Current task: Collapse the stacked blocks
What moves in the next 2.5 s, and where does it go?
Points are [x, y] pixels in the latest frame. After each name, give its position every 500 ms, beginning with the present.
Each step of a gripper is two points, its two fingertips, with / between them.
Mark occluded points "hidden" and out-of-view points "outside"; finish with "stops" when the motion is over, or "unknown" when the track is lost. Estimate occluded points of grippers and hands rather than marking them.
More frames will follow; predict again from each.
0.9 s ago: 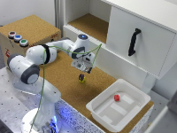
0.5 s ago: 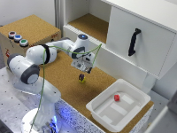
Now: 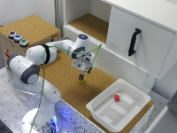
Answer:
gripper: [88, 69]/[80, 65] [89, 69]/[80, 65] [93, 73]/[83, 69] [97, 76]/[87, 74] [94, 77]/[90, 75] [90, 76]/[90, 76]

